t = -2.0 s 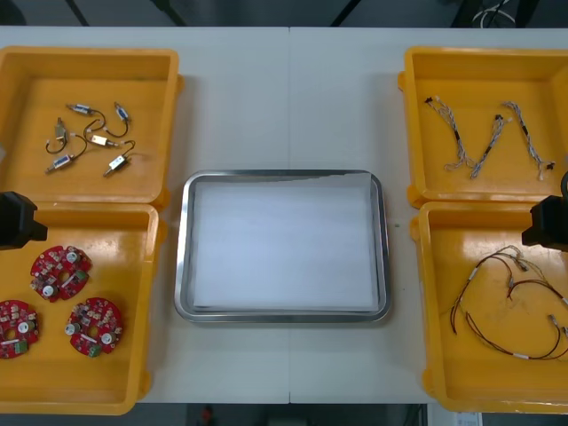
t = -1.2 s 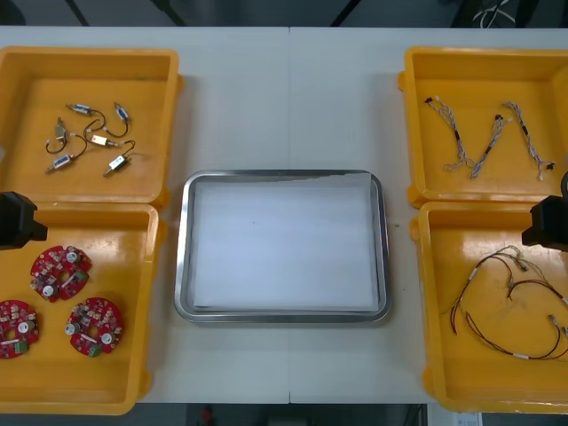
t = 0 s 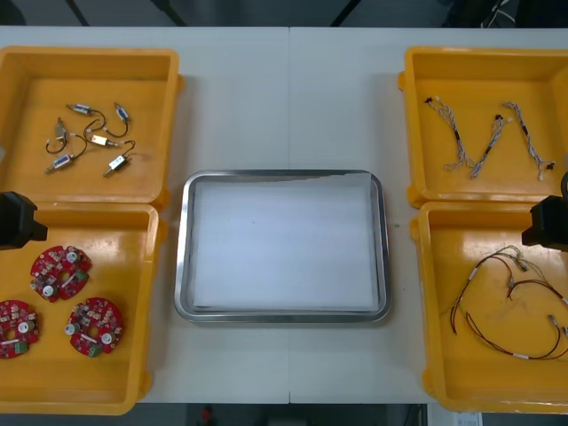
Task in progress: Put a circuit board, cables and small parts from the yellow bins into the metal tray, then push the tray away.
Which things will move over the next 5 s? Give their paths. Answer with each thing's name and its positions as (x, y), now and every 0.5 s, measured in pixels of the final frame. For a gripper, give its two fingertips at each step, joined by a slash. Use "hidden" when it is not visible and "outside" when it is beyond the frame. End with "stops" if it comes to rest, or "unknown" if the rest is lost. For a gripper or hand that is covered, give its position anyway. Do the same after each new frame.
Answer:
left gripper: (39, 233)/(18, 240) (39, 233)/(18, 240) (39, 233)/(18, 240) (39, 233)/(18, 240) (38, 233)/(17, 241) (27, 248)/(6, 256) (20, 267)/(0, 276) (20, 295)/(0, 305) (27, 304)/(4, 318) (30, 316)/(7, 331) (33, 325)/(10, 340)
right gripper: (530, 237)/(550, 244) (530, 237)/(550, 244) (530, 237)/(550, 244) (531, 243)/(551, 251) (549, 255)/(566, 263) (556, 282)/(566, 292) (565, 303)/(566, 314) outside (564, 307)/(566, 319) (564, 309)/(566, 319) outside

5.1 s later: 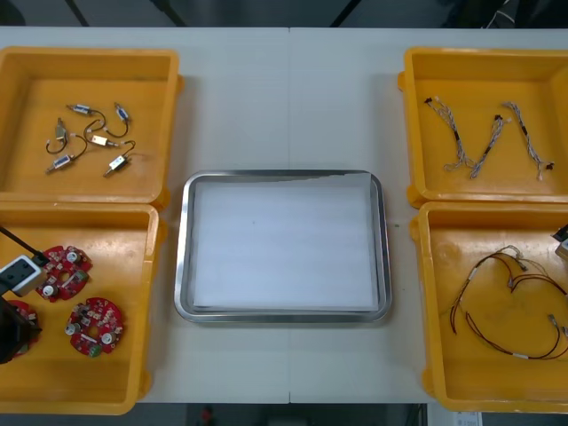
multicoloured cable harness: (561, 292) (561, 292) (561, 292) (561, 292) (561, 292) (560, 292) (558, 295) (559, 292) (562, 275) (562, 261) (555, 247)
left gripper: (34, 327)/(11, 342) (35, 329)/(12, 344) (34, 333)/(12, 346) (29, 334)/(16, 341) (26, 330)/(16, 336) (28, 329)/(17, 335) (33, 334)/(18, 343) (31, 335)/(16, 344) (32, 332)/(18, 341) (33, 328)/(21, 336) (32, 325)/(21, 332)

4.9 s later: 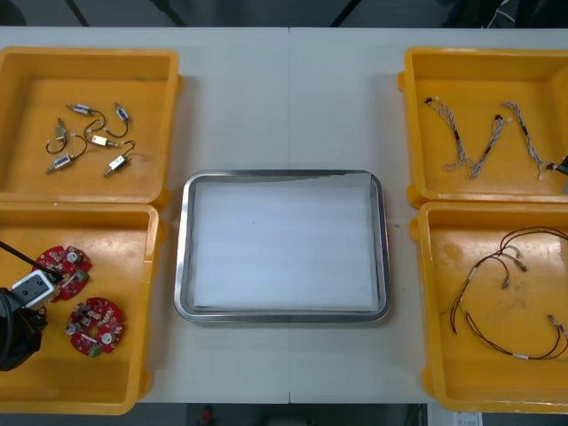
red round circuit board: (14, 325) (10, 318) (19, 303) (36, 282) (54, 262) (82, 243) (155, 246) (207, 249) (225, 261) (230, 271) (230, 271)
multicoloured cable harness: (559, 248) (538, 242) (515, 239) (513, 234) (512, 229) stops
left gripper: (33, 327)/(22, 334) (28, 319)/(18, 327) (36, 304)/(26, 311) (56, 281)/(46, 288) (76, 257)/(66, 264) (106, 233)/(95, 241) (179, 235)/(169, 242) (230, 243)/(219, 250) (245, 256)/(234, 264) (254, 258)/(232, 272) (255, 247)/(230, 261)
right gripper: outside (562, 239)/(566, 242) (543, 233)/(548, 237) (542, 229)/(548, 233) (541, 225)/(547, 228) stops

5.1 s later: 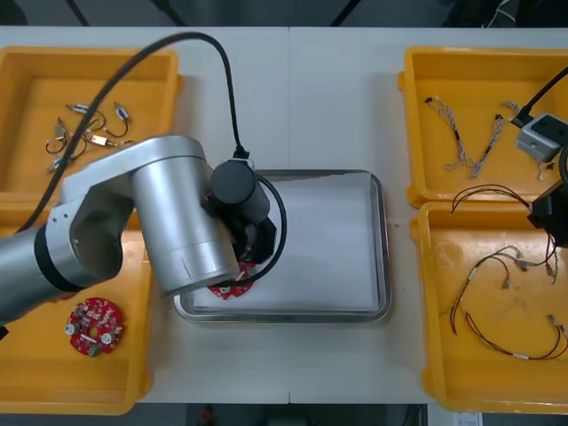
multicoloured cable harness: (510, 225) (494, 227) (425, 233) (386, 250) (347, 267) (316, 280) stops
small metal solenoid with wire: (58, 136) hidden (58, 136) (58, 136) (58, 136) (58, 136) (58, 136) (58, 136) (59, 136) (56, 135) (50, 126)
left gripper: (256, 245)/(230, 259) (211, 176)/(174, 190) (127, 125)/(90, 142) (97, 108)/(60, 122) (67, 90)/(31, 101) (45, 80)/(11, 89) (58, 98)/(29, 108) (69, 119)/(45, 129) (69, 127)/(51, 135) (65, 127)/(55, 131) (57, 119)/(50, 123)
right gripper: (541, 221)/(546, 225) (524, 222)/(529, 225) (444, 228)/(449, 232) (400, 244)/(403, 249) (356, 260)/(357, 266) (321, 271)/(320, 282) (326, 257)/(324, 278) (353, 212)/(354, 235) (391, 161)/(404, 182) (461, 147)/(490, 158) (507, 134)/(541, 144)

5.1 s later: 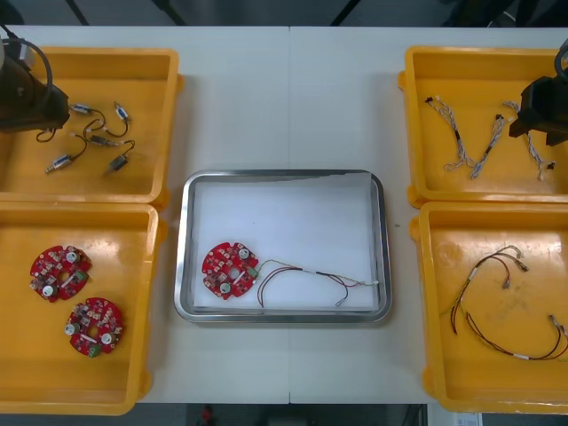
small metal solenoid with wire: (48, 124) (37, 100) (82, 99) (124, 121) (171, 156) hidden hidden hidden hidden hidden hidden
grey-white twisted cable: (528, 140) (528, 140) (528, 140) (528, 140) (528, 140) (527, 140) (525, 140) (524, 139) (530, 136) (526, 135) (518, 133)
left gripper: (56, 117)/(48, 121) (47, 94)/(39, 98) (90, 95)/(82, 100) (128, 114)/(120, 120) (173, 148)/(165, 154) (210, 184)/(202, 189) (221, 199)/(213, 205) (226, 206)/(216, 212) (236, 195)/(215, 209) (195, 165)/(170, 184) (140, 130)/(115, 154)
right gripper: (516, 131)/(549, 142) (529, 127)/(564, 134) (544, 116)/(566, 124) (534, 116)/(558, 124) (519, 131)/(539, 131) (518, 135)/(533, 132) (520, 134)/(529, 131) (523, 131)/(528, 129) (533, 124)/(538, 122) (528, 121)/(533, 119) (519, 120)/(525, 117)

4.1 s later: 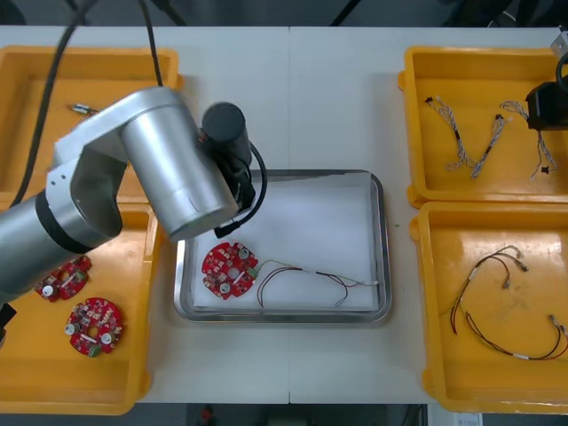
grey-white twisted cable: (532, 136) (524, 134) (516, 133) (501, 134) (421, 171) (353, 201) (320, 214) (315, 220) stops
left gripper: (238, 193)/(215, 209) (184, 158)/(159, 178) (129, 123)/(104, 148) (76, 93)/(51, 123) (51, 87)/(27, 117) (31, 87)/(15, 117) (32, 102)/(31, 132) (47, 127)/(52, 154) (57, 136)/(60, 164) (63, 137)/(66, 164) (65, 142)/(68, 165)
right gripper: (535, 122)/(541, 121) (526, 121)/(532, 118) (517, 119)/(523, 116) (502, 120)/(508, 116) (424, 164)/(428, 159) (357, 198)/(360, 193) (322, 215)/(324, 209) (314, 222)/(315, 215) (317, 228)/(319, 210) (331, 215)/(336, 192) (373, 185)/(377, 158)

